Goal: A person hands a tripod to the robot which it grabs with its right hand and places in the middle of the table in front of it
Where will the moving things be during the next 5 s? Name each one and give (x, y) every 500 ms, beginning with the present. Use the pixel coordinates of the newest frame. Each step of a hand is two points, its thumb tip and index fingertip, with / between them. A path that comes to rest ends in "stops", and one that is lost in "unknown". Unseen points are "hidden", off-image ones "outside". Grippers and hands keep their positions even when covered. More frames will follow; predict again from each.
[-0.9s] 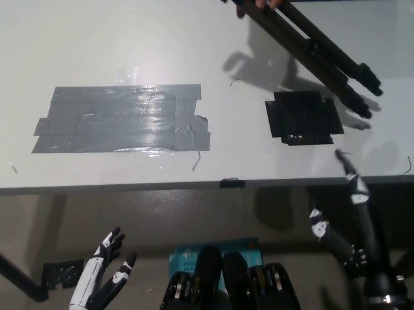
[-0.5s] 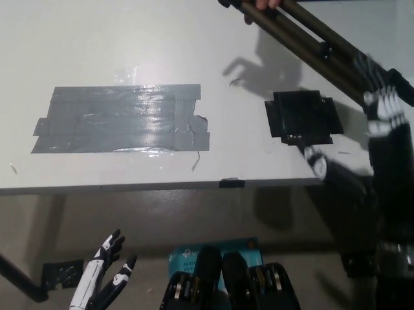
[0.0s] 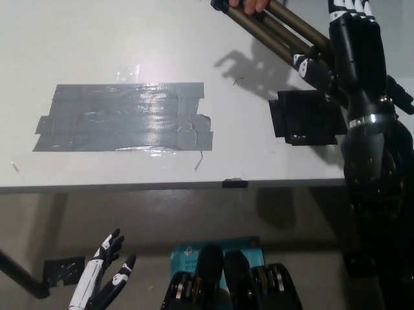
bronze and black folded tripod: (299, 37) (290, 39) (284, 48) (279, 49) (277, 52) (276, 52) (287, 39) (297, 31) (299, 59) (303, 101) (309, 103)
left robot hand: (134, 255)/(118, 229) (135, 254)/(120, 226) (136, 250)/(121, 222) (135, 251)/(121, 222) (136, 251)/(121, 222) (136, 250)/(122, 222) (139, 248)/(124, 219) (142, 246)/(128, 216) (145, 243)/(132, 212) (147, 240)/(135, 208) (149, 240)/(137, 208)
right robot hand: (294, 56)/(331, 0) (288, 61)/(320, 0) (273, 80)/(296, 0) (275, 94)/(286, 23) (283, 96)/(293, 33) (283, 87)/(291, 40) (288, 69)/(296, 23) (295, 60)/(301, 7) (298, 86)/(299, 27) (305, 122)/(294, 68) (311, 80)/(305, 33)
human hand: (254, 3)/(259, 10) (250, 1)/(250, 12) (253, 2)/(252, 18) (252, 3)/(248, 19) (253, 8)/(247, 30) (254, 12)/(246, 37) outside outside outside outside outside

